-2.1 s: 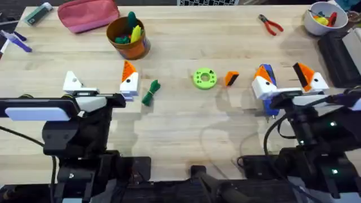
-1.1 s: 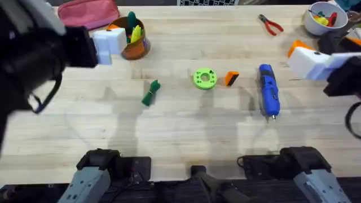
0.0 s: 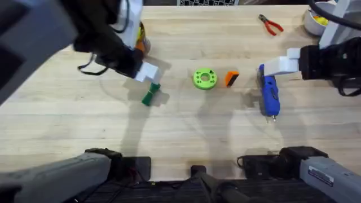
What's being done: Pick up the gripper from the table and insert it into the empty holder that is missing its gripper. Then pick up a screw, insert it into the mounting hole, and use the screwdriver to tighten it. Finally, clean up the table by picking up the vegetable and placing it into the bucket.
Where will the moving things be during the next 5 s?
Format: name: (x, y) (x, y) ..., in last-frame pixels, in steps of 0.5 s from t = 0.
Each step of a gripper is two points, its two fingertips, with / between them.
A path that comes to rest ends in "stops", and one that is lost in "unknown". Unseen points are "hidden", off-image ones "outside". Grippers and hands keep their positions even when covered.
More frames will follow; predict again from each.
green toy vegetable bundle: (151, 92) (150, 93) (150, 93) (149, 92) (145, 90) (143, 88) stops
robot's left gripper: (127, 69)/(153, 78) (139, 81)/(161, 90) (142, 88)/(163, 97) (156, 94)/(156, 94) (152, 87)/(152, 87) (145, 58)/(145, 58) (128, 49)/(155, 63) (121, 40)/(151, 54) (103, 13)/(140, 29) (102, 5)/(140, 16) (110, 11)/(147, 21)

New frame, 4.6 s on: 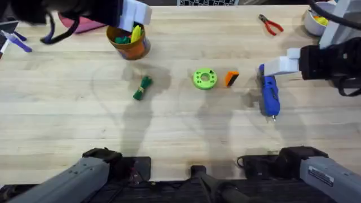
robot's left gripper: outside/(140, 11) (110, 18)/(147, 29) (126, 52)/(158, 68) (160, 75)/(181, 103) (173, 91)/(187, 121) (174, 95)/(187, 125) stops
robot's right gripper: (270, 72)/(303, 71) (270, 72)/(303, 71) (270, 72)/(303, 71) (270, 72)/(303, 71) (270, 72)/(303, 71) (270, 72)/(303, 71) (270, 72)/(303, 71) (270, 72)/(303, 71) (268, 71)/(299, 72) (245, 76)/(273, 76) (225, 75)/(252, 73)

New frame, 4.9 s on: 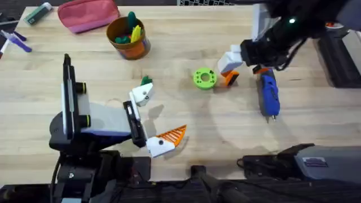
orange gripper finger with black pad: (231, 78) (231, 78) (231, 78) (231, 78) (232, 79) (232, 79) (231, 76) (222, 60) (213, 45) (208, 25) (202, 43)
robot's right gripper: (227, 73)/(254, 71) (224, 77)/(249, 76) (227, 77)/(245, 76) (227, 78)/(241, 77) (230, 78)/(241, 77) (234, 78)/(235, 77) (234, 78)/(234, 78) (246, 62)/(246, 62) (221, 39)/(221, 39) (211, 32)/(211, 32) (211, 50)/(211, 50)

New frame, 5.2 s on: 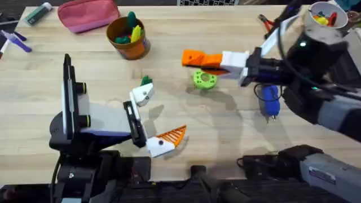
orange gripper finger with black pad: (199, 60) (180, 80) (175, 89) (171, 95) (167, 96) (162, 97) (158, 96) (154, 94) stops
robot's right gripper: (204, 63)/(204, 63) (188, 81)/(188, 81) (183, 92)/(183, 92) (178, 98)/(178, 98) (172, 95)/(172, 95) (171, 96)/(171, 96) (170, 95)/(170, 95) (162, 93)/(162, 93) (158, 92)/(158, 92) (157, 92)/(157, 92) (155, 89)/(158, 93)

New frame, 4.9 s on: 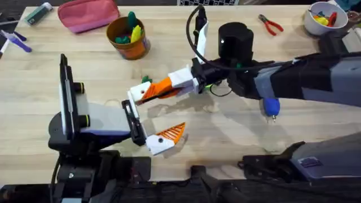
robot's right gripper: (157, 92)/(157, 92) (151, 85)/(160, 94) (167, 74)/(177, 86) (200, 60)/(224, 67) (202, 62)/(231, 70) (200, 58)/(224, 68) (201, 63)/(221, 72) (202, 65)/(218, 73) (204, 68)/(215, 74) (206, 69)/(214, 73) (211, 70)/(212, 71)

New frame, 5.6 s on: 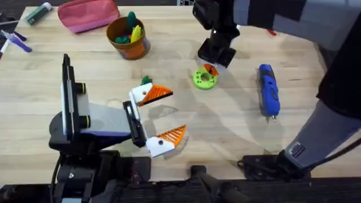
small black screw: (211, 72) (212, 68) (211, 53) (198, 25) hidden hidden hidden hidden hidden hidden hidden
robot's right gripper: (212, 71)/(212, 71) (213, 69)/(213, 69) (213, 51)/(213, 51) (200, 19)/(200, 19) (169, 40)/(169, 40) (143, 68)/(143, 68) (143, 78)/(143, 78) (144, 91)/(144, 91) stops

